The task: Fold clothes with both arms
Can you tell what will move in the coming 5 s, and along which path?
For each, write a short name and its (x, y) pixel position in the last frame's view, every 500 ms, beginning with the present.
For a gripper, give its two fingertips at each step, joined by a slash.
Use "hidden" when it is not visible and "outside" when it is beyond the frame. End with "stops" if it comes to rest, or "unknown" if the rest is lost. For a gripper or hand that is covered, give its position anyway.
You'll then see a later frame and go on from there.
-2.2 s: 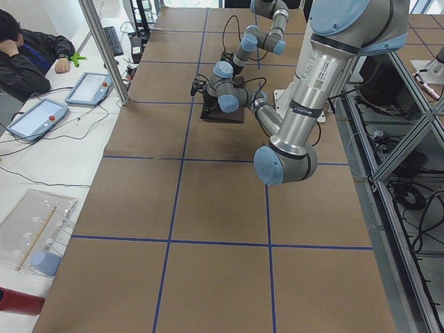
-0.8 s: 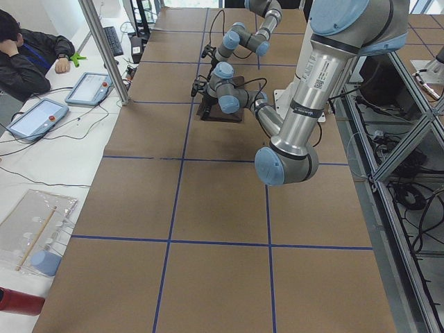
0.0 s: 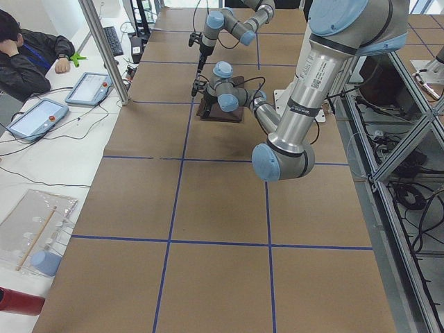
robot's left gripper: (203, 118)/(206, 105) (200, 119)/(202, 106) (198, 117)/(199, 108) (197, 115)/(198, 110) (195, 116)/(195, 116) (195, 121)/(195, 121) (190, 124)/(192, 115) (185, 128)/(190, 114) stops
robot's right gripper: (199, 74)/(202, 66) (199, 68)/(202, 59) (199, 68)/(202, 59) (199, 68)/(202, 59) (199, 68)/(202, 59) (199, 68)/(202, 59) (202, 68)/(205, 59) (213, 79)/(215, 70) (216, 87)/(217, 76) (213, 90)/(214, 78) (204, 86)/(206, 74)

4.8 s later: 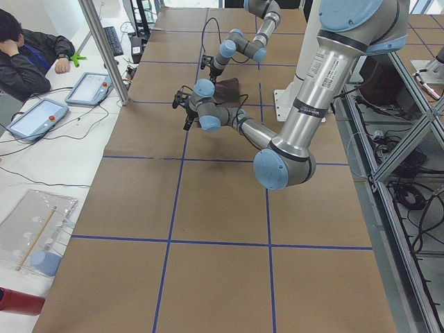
robot's left gripper: (186, 129)/(191, 115) (186, 129)/(192, 115) (188, 131)/(193, 117) (192, 137)/(199, 123) (182, 161)/(193, 149) (178, 195)/(189, 177) (192, 236)/(201, 213) (209, 251)/(215, 225) (210, 248)/(216, 223) (206, 240)/(214, 216) (206, 238)/(213, 213)
robot's right gripper: (209, 88)/(211, 77) (199, 83)/(201, 72) (193, 75)/(196, 65) (194, 48)/(194, 39) (203, 18)/(200, 10) (219, 10)/(217, 3) (224, 6)/(223, 0) (226, 5)/outside stops

